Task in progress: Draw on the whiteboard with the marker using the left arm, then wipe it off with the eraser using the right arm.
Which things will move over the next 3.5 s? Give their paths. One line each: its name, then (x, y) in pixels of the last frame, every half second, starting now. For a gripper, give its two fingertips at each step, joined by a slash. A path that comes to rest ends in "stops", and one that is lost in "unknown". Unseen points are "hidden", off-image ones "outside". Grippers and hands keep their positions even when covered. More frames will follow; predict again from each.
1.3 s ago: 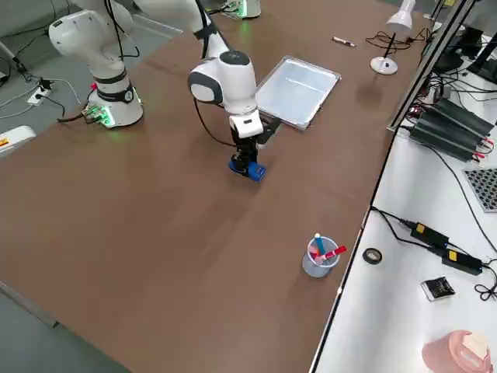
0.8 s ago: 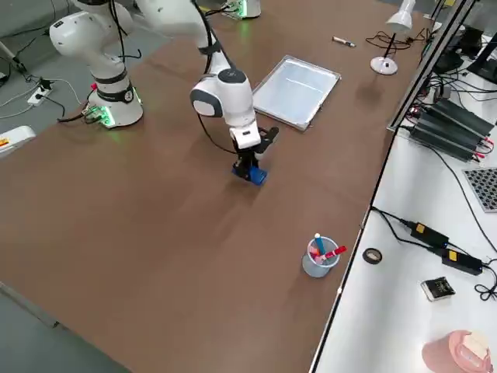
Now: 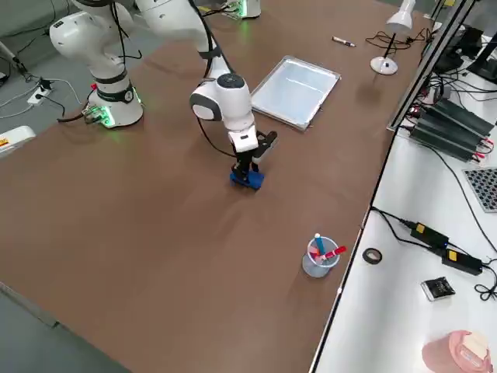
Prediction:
robot's right gripper: (247, 182)/(256, 171) (245, 182)/(258, 166) (243, 174)/(257, 158) (248, 150)/(263, 135) (247, 132)/(263, 117) (240, 111)/(259, 95) (248, 99)/(268, 82) (251, 99)/(271, 82)

